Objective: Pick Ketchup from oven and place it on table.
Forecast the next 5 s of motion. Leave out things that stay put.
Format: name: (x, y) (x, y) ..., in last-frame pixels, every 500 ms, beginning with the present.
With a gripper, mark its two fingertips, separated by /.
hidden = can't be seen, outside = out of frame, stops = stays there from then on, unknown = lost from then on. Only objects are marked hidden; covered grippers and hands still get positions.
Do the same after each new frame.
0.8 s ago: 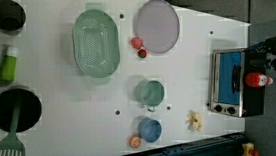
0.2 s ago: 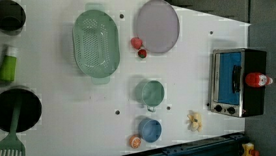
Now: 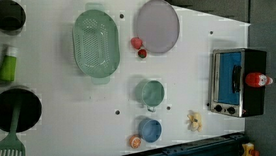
red ketchup bottle: (258, 80) (258, 80) (258, 80) (258, 80) (259, 82) (262, 83) (266, 74) (269, 59) (263, 49) (216, 63) (198, 72)
black robot gripper: outside outside (271, 73)/(272, 88) (265, 73)/(266, 88) (259, 75)/(261, 90) (260, 77)/(262, 92) (262, 69)/(267, 84) (262, 57)/(272, 70) (253, 49)/(267, 61) (204, 69)/(219, 80) (186, 76)/(201, 87)

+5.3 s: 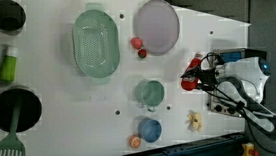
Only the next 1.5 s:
red ketchup bottle: (192, 73) (182, 78) (182, 76) (181, 76)
black robot gripper: (181, 77)/(194, 88) (179, 72)/(189, 86) (217, 52)/(225, 71) (259, 44)/(265, 65)

